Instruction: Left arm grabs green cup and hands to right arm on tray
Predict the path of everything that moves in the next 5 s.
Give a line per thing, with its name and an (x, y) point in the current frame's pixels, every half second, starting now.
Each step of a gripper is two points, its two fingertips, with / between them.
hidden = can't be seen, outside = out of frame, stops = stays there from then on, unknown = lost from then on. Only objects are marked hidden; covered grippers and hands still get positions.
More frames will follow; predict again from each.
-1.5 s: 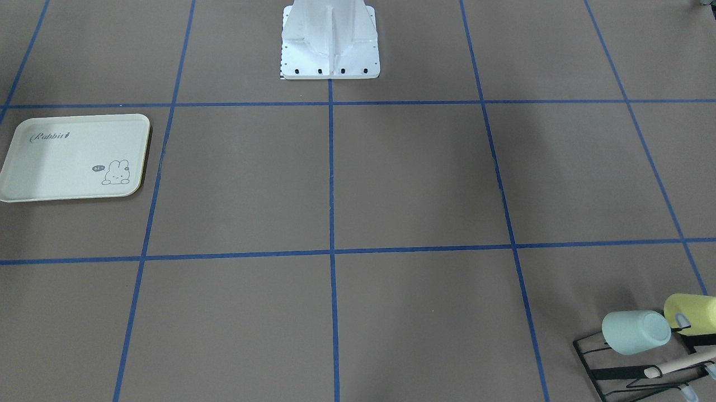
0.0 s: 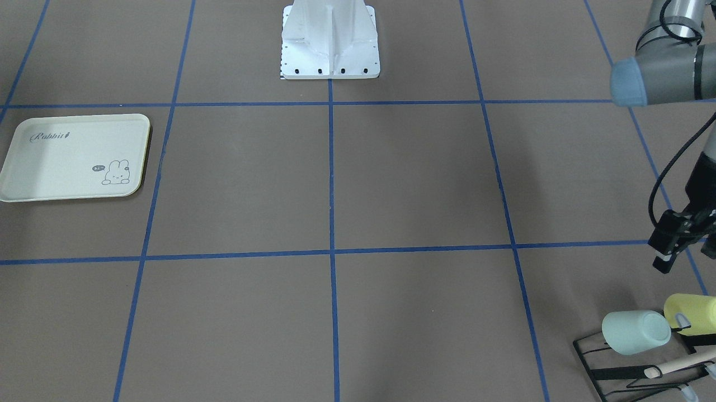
robot's left gripper: (705, 261)/(661, 275) (682, 275)/(645, 297) (662, 285)/(627, 309) (653, 297)/(617, 322) (656, 300)/(620, 326) (653, 306)/(618, 333) (658, 308)/(623, 335) (666, 312)/(631, 340) (669, 316)/(634, 345) (668, 320)/(634, 348) (668, 322)/(636, 349)

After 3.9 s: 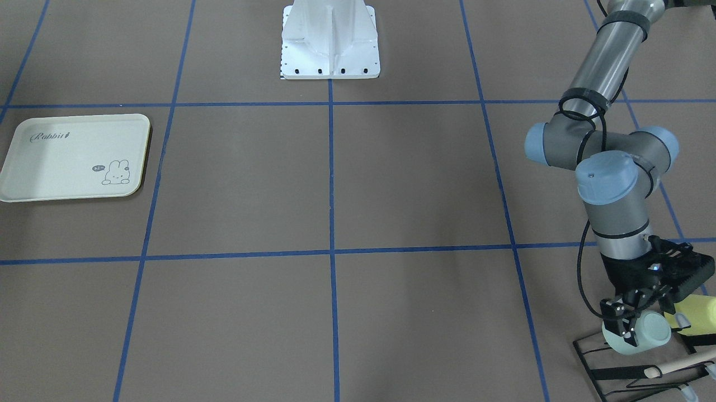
pale green cup: (635, 332) (635, 332) (635, 332) (641, 334) (651, 339) (665, 337) (695, 323) (694, 300) (630, 258) (565, 216) (506, 177)
robot's left gripper: (669, 315)/(634, 344) (669, 319)/(634, 348) (668, 321)/(635, 349) (667, 331)/(643, 351) (681, 337)/(656, 358) (699, 332)/(674, 353) outside outside (708, 289)/(694, 307) (598, 240)/(595, 255) (531, 175)/(524, 177)

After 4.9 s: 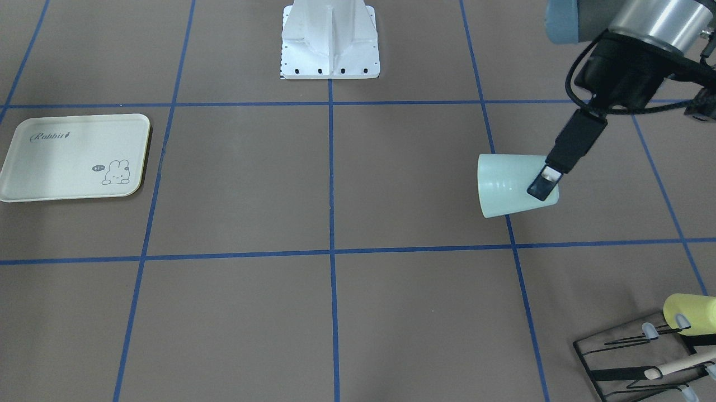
pale green cup: (517, 184) (473, 155) (430, 126) (395, 104) (389, 110) (388, 112) (376, 105) (359, 94) (350, 93) (344, 95) (338, 98)
robot's left gripper: (543, 188)/(537, 195) (507, 158)/(499, 149) (459, 138)/(453, 116) (412, 121)/(410, 94) (408, 127)/(405, 104) (408, 130)/(404, 108) (393, 124)/(390, 102) (373, 111)/(371, 89) (365, 107)/(364, 87) (357, 109)/(355, 91) (354, 115)/(351, 99)
robot's right gripper: outside outside outside outside outside (77, 183)/(37, 205) (172, 155)/(143, 182) (208, 108)/(191, 142) (245, 70)/(237, 108) (266, 50)/(263, 88) (271, 42)/(268, 79)

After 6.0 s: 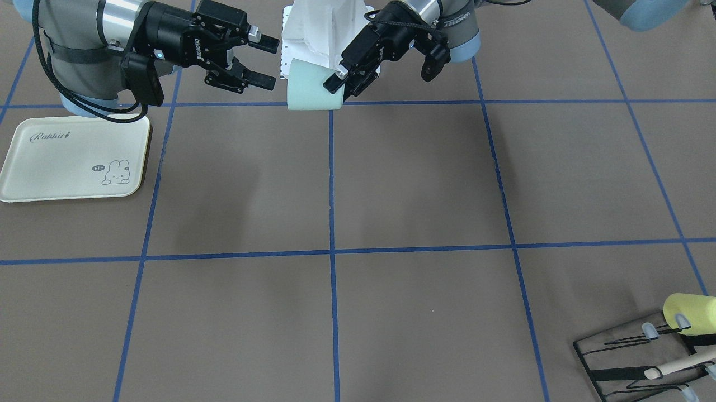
pale green cup: (314, 86) (306, 84) (298, 82) (296, 82) (296, 81) (296, 80) (296, 81) (296, 82) (295, 83) (288, 87) (220, 126)
robot's left gripper: (331, 102)/(327, 87) (318, 93)/(314, 77) (312, 94)/(308, 79) (312, 94)/(308, 79) (311, 90)/(307, 74) (312, 89)/(308, 73) (312, 89)/(308, 73) (312, 88)/(308, 72) (314, 89)/(310, 69) (317, 88)/(312, 62) (319, 88)/(312, 61)
robot's right gripper: (279, 47)/(276, 82) (284, 53)/(279, 86) (288, 52)/(283, 85) (290, 56)/(285, 85) (291, 63)/(287, 85) (291, 65)/(288, 84) (292, 69)/(289, 81) (291, 71)/(289, 80) (290, 73)/(290, 76) (287, 75)/(287, 77) (247, 107)/(247, 109)

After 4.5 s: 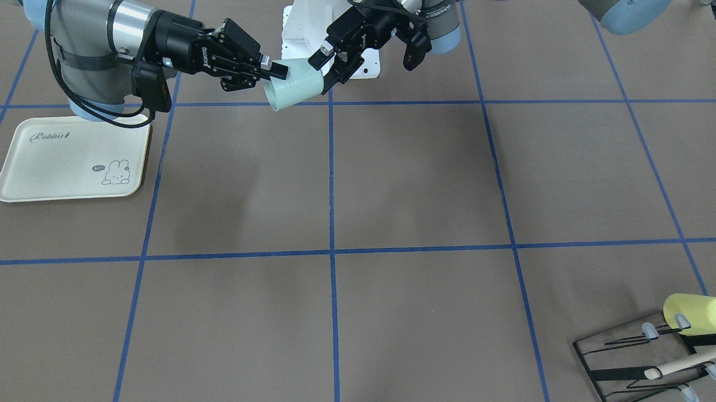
pale green cup: (294, 84) (226, 123) (158, 162) (94, 198) (41, 225) (35, 211) (34, 182) (36, 159) (42, 149) (49, 148) (56, 147)
robot's left gripper: (317, 88)/(311, 63) (319, 88)/(312, 61) (326, 95)/(308, 62) (344, 113)/(311, 81) (377, 129)/(333, 102) (406, 147)/(359, 125) (418, 155)/(370, 135) (419, 156)/(371, 136) (428, 162)/(380, 143) (462, 178)/(411, 164) (481, 185)/(429, 172)
robot's right gripper: (288, 74)/(288, 76) (254, 102)/(253, 104) (164, 152)/(163, 154) (92, 194)/(90, 196) (60, 217)/(58, 218) (57, 186)/(54, 186) (56, 167)/(54, 168) (48, 152)/(46, 153) (66, 148)/(63, 148) (72, 145)/(70, 146) (76, 146)/(73, 147)

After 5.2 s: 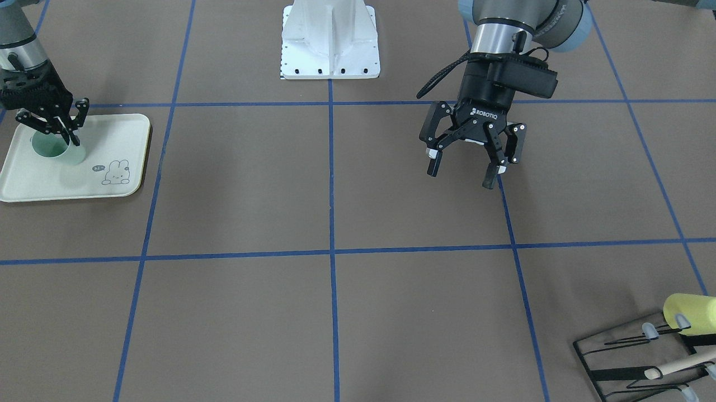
robot's left gripper: (485, 186)/(433, 174) (497, 191)/(445, 179) (535, 201)/(480, 191) (608, 215)/(546, 207) outside/(680, 222) outside outside outside outside outside outside
robot's right gripper: (77, 147)/(73, 147) (88, 143)/(64, 148) (82, 126)/(39, 138) (28, 119)/outside outside outside outside outside outside stops

